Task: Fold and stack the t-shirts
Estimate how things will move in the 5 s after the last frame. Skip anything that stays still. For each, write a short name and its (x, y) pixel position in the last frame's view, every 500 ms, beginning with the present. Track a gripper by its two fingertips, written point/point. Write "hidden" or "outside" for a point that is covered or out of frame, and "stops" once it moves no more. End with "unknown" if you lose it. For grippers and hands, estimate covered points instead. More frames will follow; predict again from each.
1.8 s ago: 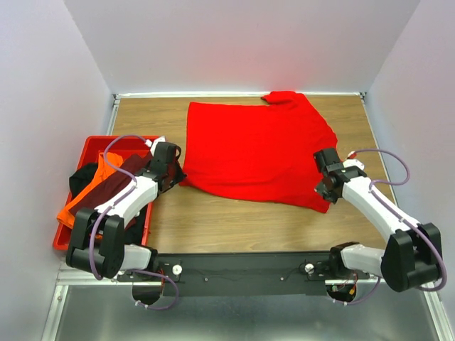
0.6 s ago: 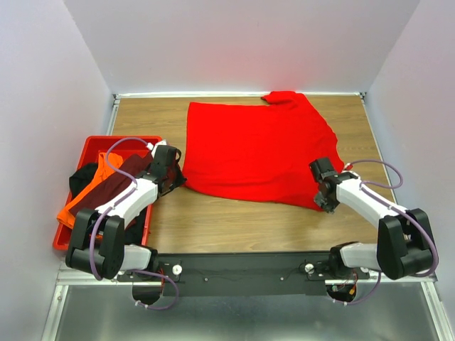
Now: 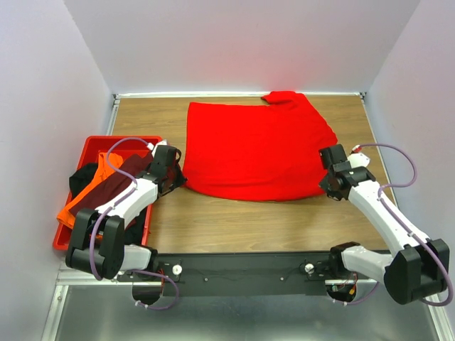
red t-shirt: (259, 148) (260, 149) (261, 149) (263, 146) (264, 142) (265, 140) stops
robot's left gripper: (183, 179)/(183, 179) (187, 188)/(187, 188) (188, 182)/(188, 182) (195, 160)/(195, 160) (192, 150)/(192, 150) (192, 149)/(192, 149) (189, 148)/(189, 148) (187, 142)/(187, 142) (188, 141)/(188, 141) (185, 140)/(190, 137) (188, 159)/(192, 157)
robot's right gripper: (329, 189)/(329, 189) (333, 188)/(333, 188) (331, 181)/(331, 181) (323, 158)/(323, 158) (320, 145)/(320, 145) (325, 143)/(325, 143) (325, 142)/(325, 142) (327, 141)/(327, 141) (324, 140)/(324, 140) (319, 137)/(331, 147) (328, 164)/(339, 174)

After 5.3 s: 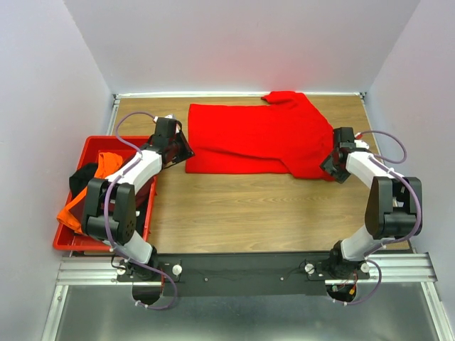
robot's right gripper: (326, 171)/(336, 179) (330, 175)/(330, 175) (326, 165)/(326, 165) (321, 135)/(321, 135) (316, 117)/(316, 117) (311, 119)/(311, 119) (302, 113)/(306, 116) (299, 133)/(302, 135) (296, 138)/(298, 140) (281, 123)/(284, 125) (268, 124)/(271, 125)

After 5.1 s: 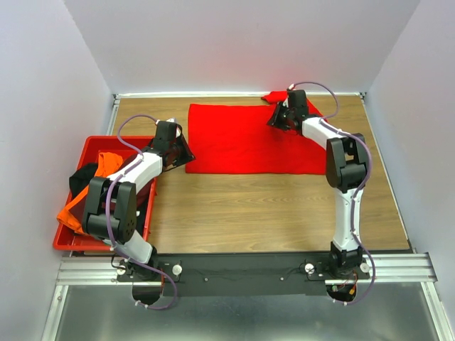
red t-shirt: (265, 136) (265, 136) (265, 137) (265, 138) (263, 145) (261, 151) stops
robot's left gripper: (192, 159)/(194, 158) (195, 159)/(197, 158) (199, 160)/(201, 159) (197, 164)/(199, 163) (191, 175)/(193, 173) (187, 184)/(190, 183) (185, 187)/(188, 185) (186, 128)/(198, 122) (183, 111)/(190, 108) (180, 119)/(187, 117) (180, 119)/(187, 117)
robot's right gripper: (268, 124)/(272, 125) (298, 128)/(302, 130) (316, 149)/(319, 152) (315, 162)/(319, 165) (317, 174)/(320, 177) (318, 185)/(321, 188) (319, 185)/(322, 188) (313, 124)/(322, 131) (307, 104)/(317, 109) (306, 104)/(315, 108) (305, 108)/(314, 112)

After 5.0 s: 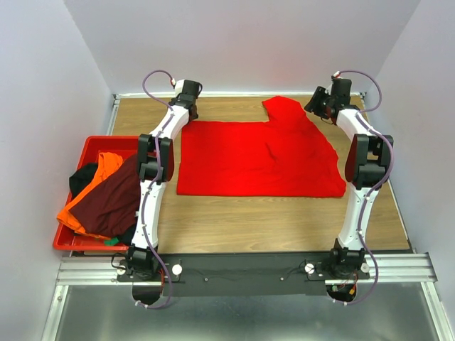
robot's right gripper: (305, 108)/(314, 112) (305, 108)/(314, 111) (304, 108)/(313, 111) (304, 108)/(313, 111) (306, 109)/(315, 112) (310, 118)/(317, 121) (309, 119)/(315, 121) (308, 121)/(315, 124) (310, 122)/(313, 123) (312, 122)/(312, 122) (314, 121)/(314, 121)

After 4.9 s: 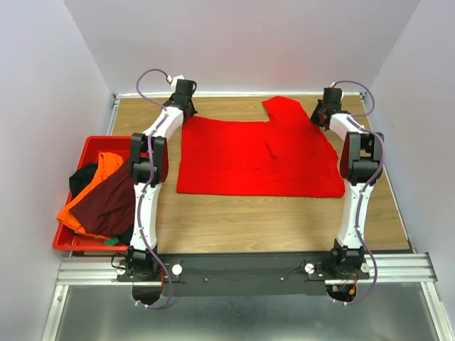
red t-shirt: (261, 153) (261, 151) (261, 151) (262, 157) (262, 161) stops
robot's left gripper: (186, 113)/(186, 113) (184, 115)/(184, 115) (181, 112)/(181, 112) (180, 125)/(180, 125) (179, 131)/(179, 131) (179, 135)/(179, 135) (180, 141)/(180, 141) (178, 147)/(183, 144) (179, 143)/(184, 140) stops
robot's right gripper: (313, 121)/(313, 121) (317, 115)/(317, 115) (321, 118)/(321, 118) (325, 128)/(325, 128) (326, 140)/(326, 140) (329, 142)/(329, 142) (328, 149)/(328, 149) (328, 148)/(333, 152) (318, 122)/(325, 126) (302, 123)/(311, 127) (300, 125)/(304, 127)

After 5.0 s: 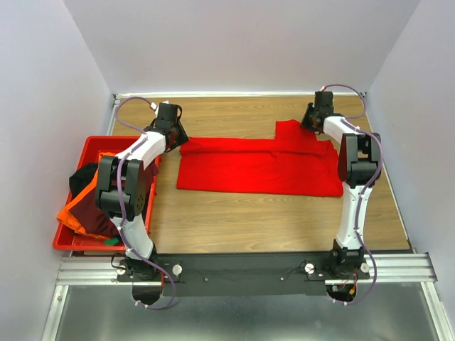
robot's left gripper: (180, 142)/(185, 140) (182, 147)/(186, 145) (183, 149)/(187, 147) (183, 149)/(187, 147) (183, 149)/(187, 147) (184, 149)/(188, 147) (188, 143)/(192, 142) (195, 142)/(199, 141) stops
robot's right gripper: (301, 125)/(303, 127) (304, 122)/(304, 122) (308, 127)/(308, 127) (312, 137)/(312, 137) (311, 160)/(311, 160) (305, 175)/(310, 178) (304, 154)/(311, 158) (300, 150)/(307, 154) (294, 154)/(300, 157) (293, 160)/(295, 160) (287, 159)/(289, 160)

